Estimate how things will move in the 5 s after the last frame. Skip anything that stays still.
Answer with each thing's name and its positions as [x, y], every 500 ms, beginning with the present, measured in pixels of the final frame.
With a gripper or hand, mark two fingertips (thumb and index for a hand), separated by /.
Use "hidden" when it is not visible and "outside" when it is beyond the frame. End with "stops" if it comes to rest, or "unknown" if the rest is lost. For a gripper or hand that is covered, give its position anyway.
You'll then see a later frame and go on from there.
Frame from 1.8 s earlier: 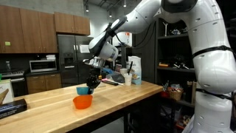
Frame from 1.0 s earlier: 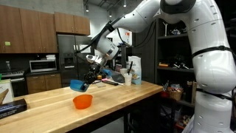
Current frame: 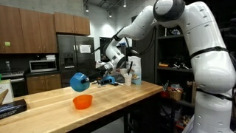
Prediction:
blue plastic bowl: [80, 82] [81, 80] [80, 82] [80, 90] [83, 92] [88, 90] [94, 88] [97, 88] [100, 91] [101, 93] [101, 93]
yellow ball: hidden [87, 94] [80, 102] stops
gripper: [81, 84]/[81, 83] [82, 80]/[83, 80] [82, 76]/[82, 76] [81, 90]/[82, 90] [85, 95]/[86, 95] [88, 84]/[88, 84] [97, 88]/[97, 88] [102, 91]/[103, 91] [104, 94]/[105, 94] [105, 97]/[105, 97] [104, 96]/[104, 97]

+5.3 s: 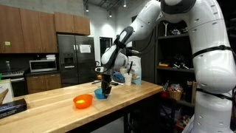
orange plastic bowl: [83, 102] [83, 102] [83, 102] [83, 102] [83, 102] [83, 102] [83, 102] [83, 101] [83, 100] [86, 98] [89, 95]
yellow ball: [80, 103] [80, 103] [80, 103] [80, 103] [80, 103] [80, 103] [80, 103] [80, 103] [81, 102] [83, 99] [86, 97]
gripper: [103, 96]/[105, 98] [102, 93]/[106, 97] [98, 86]/[102, 92] [94, 87]/[99, 92] [91, 90]/[98, 94] [90, 93]/[99, 96] [89, 97]/[99, 100] [87, 102]/[95, 104] [89, 103]/[91, 104] [92, 100]/[92, 100] [94, 98]/[94, 98]

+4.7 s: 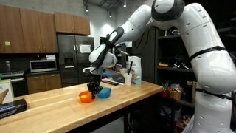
blue plastic bowl: [104, 93] [107, 92] [112, 92] [118, 91] [120, 91] stops
orange plastic bowl: [87, 97] [90, 95] [96, 93] [103, 92] [104, 92] [102, 93] [101, 93] [100, 91] [100, 87] [103, 86] [108, 87]
yellow ball: [84, 98] [87, 96] [93, 95] [100, 93] [101, 93] [99, 93] [98, 94] [98, 92] [97, 88] [100, 86] [105, 87]
gripper: [92, 99]/[93, 99] [94, 98]/[95, 98] [99, 96]/[99, 96] [105, 95]/[106, 95] [108, 94]/[108, 95] [106, 95]/[106, 96] [105, 96]/[105, 96] [105, 96]/[105, 96] [105, 94]/[105, 94] [105, 87]/[105, 87] [110, 86]/[110, 87]

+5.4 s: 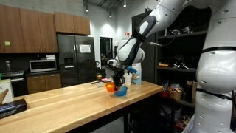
orange plastic bowl: [112, 87] [117, 87] [116, 83] [112, 88] [111, 90] [111, 92] [108, 89] [104, 91] stops
yellow ball: [110, 88] [113, 87] [114, 83] [109, 87] [107, 90] [108, 91] [107, 88] [103, 90] stops
passer-by's hand: outside [48, 70]/[48, 72] [93, 67]/[93, 69] outside outside outside outside outside outside outside outside
gripper: [114, 90]/[115, 90] [118, 91]/[118, 91] [118, 87]/[118, 88] [114, 90]/[114, 91] [111, 95]/[111, 95] [113, 97]/[114, 98] [113, 92]/[113, 92] [107, 93]/[108, 94] [106, 95]/[108, 96] [104, 92]/[108, 95] [101, 81]/[107, 85]

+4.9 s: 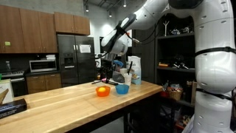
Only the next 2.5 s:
gripper: [101, 83]/[107, 86] [102, 75]/[108, 79] [110, 78]/[118, 82] [116, 78]/[125, 82] [120, 72]/[129, 77] [120, 72]/[130, 77]

